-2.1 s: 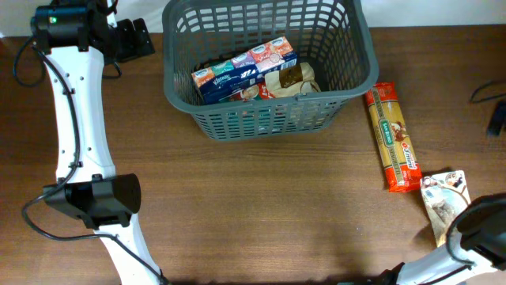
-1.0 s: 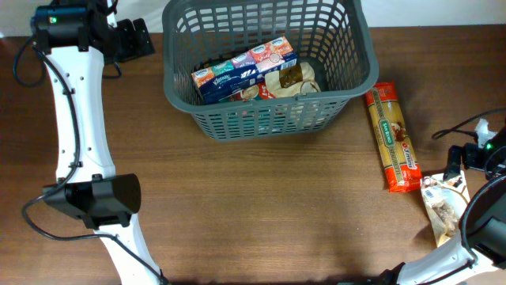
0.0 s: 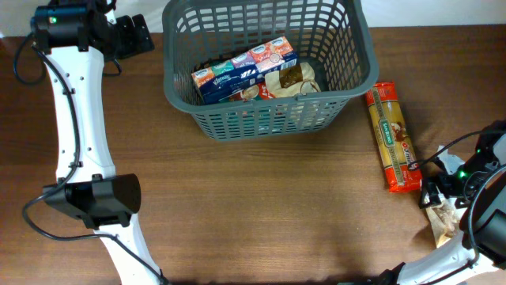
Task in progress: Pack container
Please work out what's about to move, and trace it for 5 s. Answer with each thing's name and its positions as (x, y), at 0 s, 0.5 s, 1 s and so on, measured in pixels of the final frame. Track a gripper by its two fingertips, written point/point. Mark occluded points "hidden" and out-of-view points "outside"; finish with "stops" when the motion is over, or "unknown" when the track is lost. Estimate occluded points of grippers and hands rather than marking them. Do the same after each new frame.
beige snack pouch: (448, 207) (451, 212) (454, 213) (457, 209) (468, 146) (432, 43) (330, 24) (276, 74) (259, 94) stops
robot's left gripper: (104, 54)/(146, 40) (104, 54)/(146, 40) (104, 54)/(146, 40) (104, 54)/(146, 40) (104, 50)/(145, 36) (104, 49)/(145, 35) (104, 49)/(145, 35) (104, 52)/(146, 38) (89, 55)/(131, 41) (72, 58)/(115, 44) (18, 54)/(73, 38)
robot's right gripper: (421, 207)/(453, 207) (432, 212)/(466, 216) (437, 211)/(461, 214) (450, 210)/(451, 210) (458, 143)/(459, 143) outside outside (278, 6)/outside (330, 1)/outside outside outside/(467, 17)

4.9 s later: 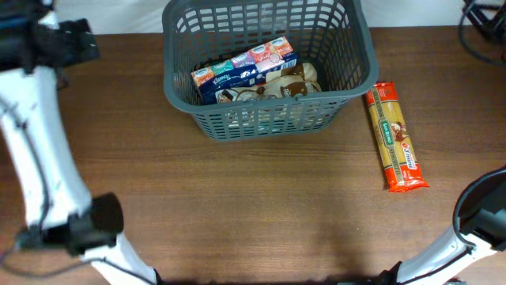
robot's left gripper: (42, 58)/(92, 45) outside/(36, 42) outside/(45, 63) outside/(55, 103) (29, 151)/(89, 138) (52, 150)/(102, 137) (55, 148)/(103, 136) (55, 146)/(104, 134) (59, 144)/(107, 133) stops
robot's right gripper: outside/(463, 3) (396, 69)/(424, 85) (428, 114)/(470, 113) (393, 152)/(422, 147) (390, 150)/(418, 142) (395, 142)/(423, 133) (391, 143)/(415, 128) (378, 148)/(399, 132) (378, 149)/(400, 133) (384, 150)/(407, 134) (382, 151)/(406, 137)

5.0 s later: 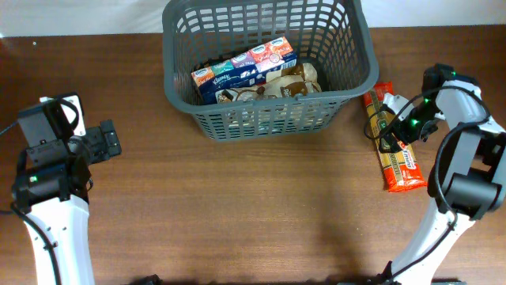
orange spaghetti packet: (392, 136) (405, 94) (417, 51) (419, 6) (321, 11) (294, 38) (283, 64) (281, 69) stops
robot's left gripper: (60, 143)/(107, 132) (60, 143)/(107, 132) (60, 141)/(108, 130) (63, 139)/(110, 129) (66, 138)/(112, 128) (68, 137)/(114, 127) (67, 136)/(113, 126) (26, 120)/(86, 107) outside/(52, 87) outside/(60, 173) (13, 199)/(85, 177)
robot's right gripper: (382, 151)/(406, 137) (394, 149)/(396, 147) (404, 108)/(407, 107) outside outside (293, 43)/(295, 40) (291, 61)/(312, 30) (329, 46)/(363, 6) (427, 67)/outside outside (446, 226)/outside

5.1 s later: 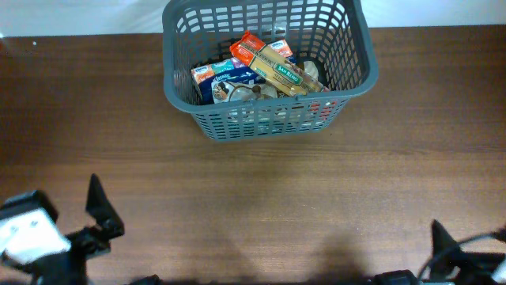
robot's left gripper: (25, 194)/(93, 174) (74, 180)/(122, 163) (83, 174)/(126, 158) (87, 171)/(128, 154) stops
robot's right gripper: (435, 221)/(503, 223) (365, 175)/(412, 171) (347, 176)/(387, 171) (342, 176)/(380, 168) (342, 176)/(380, 168) (344, 177)/(383, 168) (346, 166)/(386, 159) (374, 173)/(422, 169) (380, 162)/(429, 159) (374, 161)/(424, 157) (367, 164)/(414, 158)

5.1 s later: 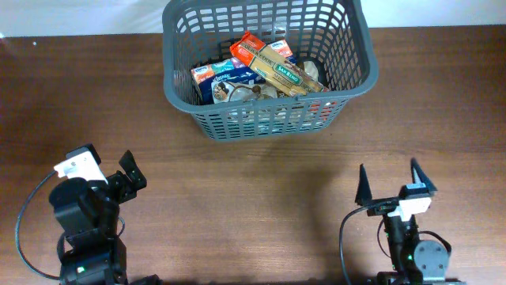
robot's left gripper: (87, 171)/(128, 154) (87, 171)/(128, 154) (87, 171)/(128, 154) (90, 175)/(131, 158) (108, 162)/(154, 156) (122, 164)/(167, 165) (129, 166)/(173, 169) (141, 175)/(182, 177) stops
robot's right gripper: (364, 166)/(410, 160) (356, 174)/(398, 167) stops

